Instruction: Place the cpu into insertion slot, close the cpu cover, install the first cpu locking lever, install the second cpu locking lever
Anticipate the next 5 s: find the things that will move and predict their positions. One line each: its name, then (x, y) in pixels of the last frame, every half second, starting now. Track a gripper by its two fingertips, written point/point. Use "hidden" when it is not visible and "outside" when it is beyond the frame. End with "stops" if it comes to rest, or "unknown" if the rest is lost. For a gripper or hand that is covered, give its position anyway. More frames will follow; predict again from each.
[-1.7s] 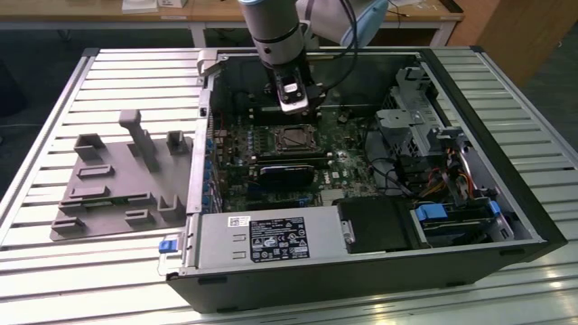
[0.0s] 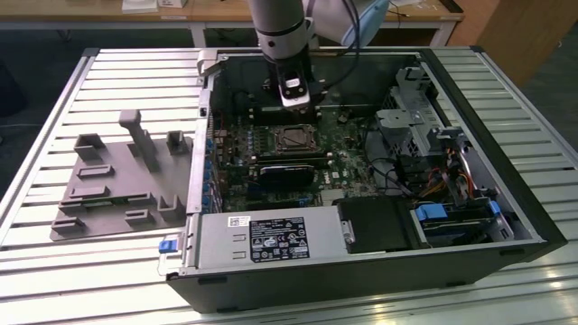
gripper: (300, 122)/(300, 122) (298, 125)/(297, 125) (297, 129)/(297, 129) (297, 133)/(297, 133) (297, 135)/(297, 135) (298, 136)/(297, 136) (298, 136)/(298, 136) (298, 137)/(298, 137) (298, 136)/(298, 136) (298, 133)/(298, 133) (299, 130)/(299, 130)

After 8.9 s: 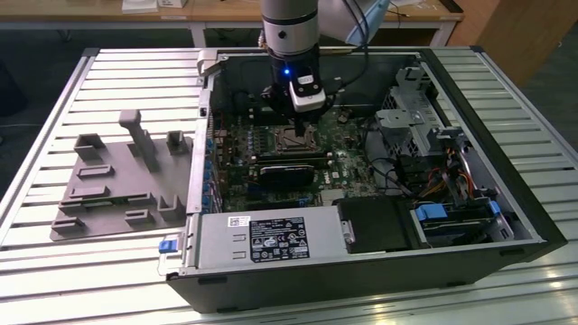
gripper: (301, 138)/(301, 138) (302, 142)/(301, 142) (300, 144)/(300, 144) (298, 145)/(298, 145) (297, 145)/(297, 145) (295, 146)/(295, 146) (290, 147)/(290, 147) stops

